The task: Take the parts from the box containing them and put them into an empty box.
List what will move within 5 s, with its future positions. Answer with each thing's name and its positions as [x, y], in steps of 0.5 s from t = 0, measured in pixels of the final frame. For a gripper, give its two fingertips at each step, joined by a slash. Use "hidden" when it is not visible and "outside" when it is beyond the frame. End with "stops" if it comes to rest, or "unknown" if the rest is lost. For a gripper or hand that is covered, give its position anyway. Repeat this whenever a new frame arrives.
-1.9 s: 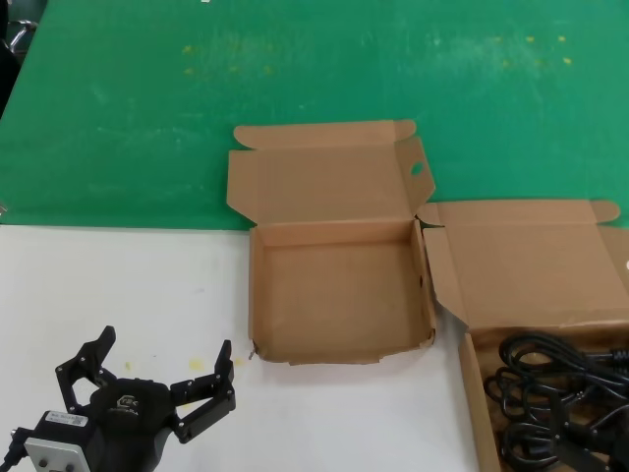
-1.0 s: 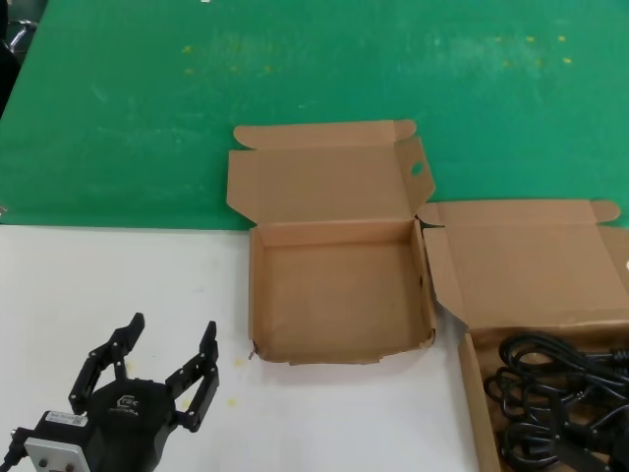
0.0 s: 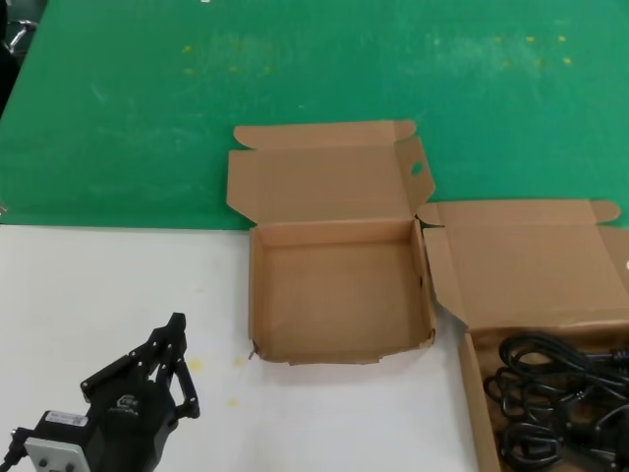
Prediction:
bundled black power cord: [568, 362] [568, 362] [568, 362] [568, 362] [568, 362] [567, 361] [565, 359] [563, 357] [555, 318] [528, 264] [439, 240]
right gripper: [553, 397]/[627, 349] [567, 399]/[626, 322] [580, 401]/[623, 295] [583, 412]/[613, 317] [586, 404]/[603, 326] [585, 389]/[595, 331] [581, 380]/[588, 340] [577, 370]/[581, 349] [568, 327]/[570, 315] [540, 272]/[542, 259] [447, 248]/[449, 236]

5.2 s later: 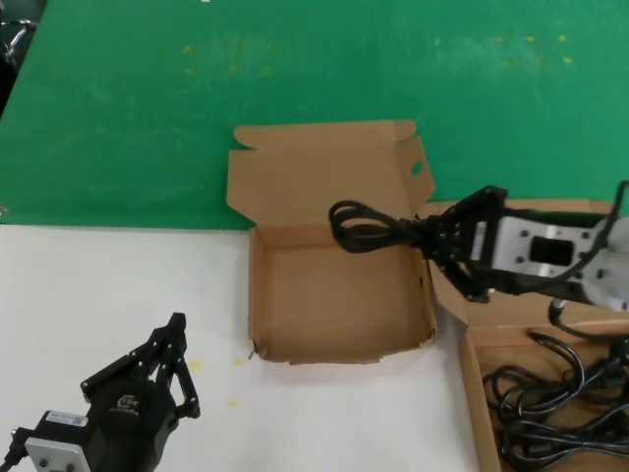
bundled black power cord: [404, 230] [356, 251] [344, 261] [345, 262] [346, 271] [345, 280] stops
left gripper: [176, 314]/[183, 315] [176, 314]/[183, 315] [176, 314]/[183, 315] [176, 314]/[183, 315] [176, 314]/[183, 315] [176, 314]/[183, 315] [176, 314]/[183, 315] [176, 314]/[183, 315] [165, 313]/[191, 316] [151, 313]/[200, 319] [128, 319]/[211, 328]
right gripper: [410, 239]/[412, 226] [358, 262]/[361, 250] [344, 268]/[347, 258] [345, 270]/[347, 259] [349, 281]/[351, 255] [354, 277]/[367, 215] [372, 241]/[420, 161] [408, 218]/[505, 140] [417, 217]/[527, 145] [420, 221]/[532, 156] [438, 244]/[549, 184]

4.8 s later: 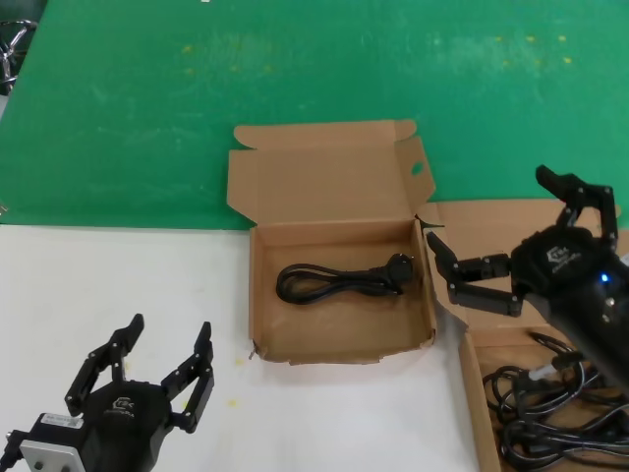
left gripper: [140, 315]/[207, 323] [110, 325]/[215, 337] [94, 333]/[213, 345] [87, 335]/[208, 347] [86, 336]/[207, 348] stops
right gripper: [429, 234]/[539, 168] [452, 260]/[564, 208] [482, 293]/[594, 257] [514, 334]/[627, 314] [525, 351]/[627, 331] [536, 367]/[627, 348] [546, 383]/[627, 366] stops

